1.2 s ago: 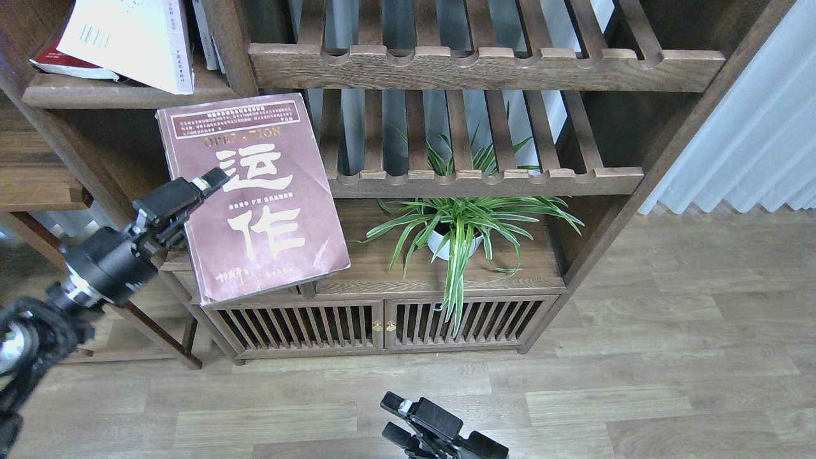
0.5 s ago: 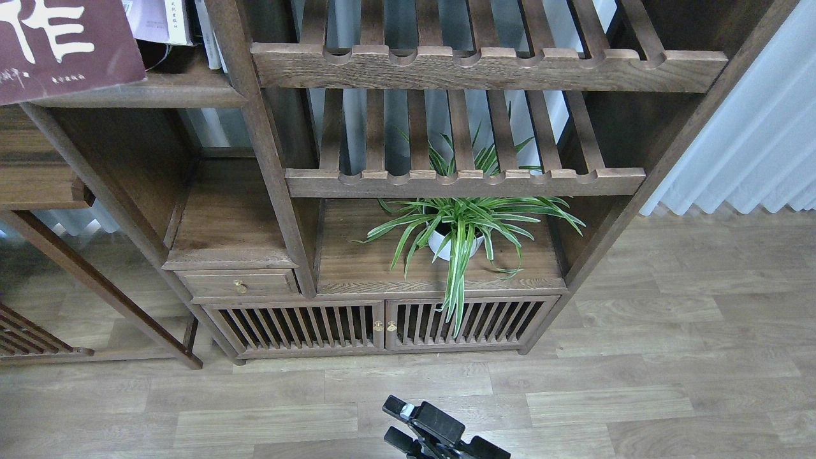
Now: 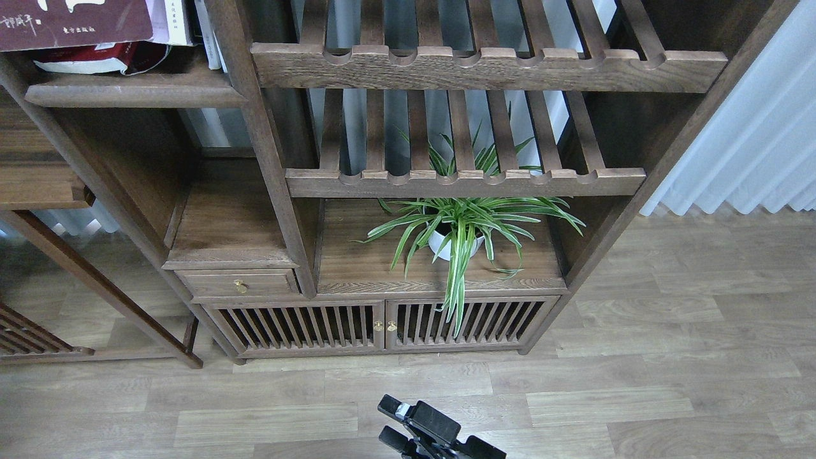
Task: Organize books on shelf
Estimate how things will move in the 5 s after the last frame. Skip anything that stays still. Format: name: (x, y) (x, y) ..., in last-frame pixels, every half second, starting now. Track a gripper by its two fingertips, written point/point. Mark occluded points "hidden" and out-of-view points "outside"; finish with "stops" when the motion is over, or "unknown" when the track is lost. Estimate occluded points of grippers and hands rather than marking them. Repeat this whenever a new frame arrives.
maroon book with Chinese title: (70, 14) (76, 8) (87, 10) (110, 7) (124, 4) hidden hidden (92, 52) stops
white book: (153, 15) (155, 15) (160, 15) (162, 15) (161, 15) (160, 15) (157, 15) (166, 23) stops
red book: (89, 41) (93, 40) (101, 38) stops
robot's left gripper: outside outside outside outside outside outside outside outside outside/(176, 8) outside/(152, 12) (182, 12)/(219, 71)
robot's right gripper: (396, 388)/(362, 439) (392, 388)/(358, 439) (391, 386)/(357, 437) (394, 393)/(359, 445) (394, 399)/(360, 451) (394, 400)/(360, 451) (399, 404)/(364, 453) (400, 400)/(365, 449) (420, 352)/(382, 391) (422, 350)/(383, 389) (431, 301)/(390, 335)

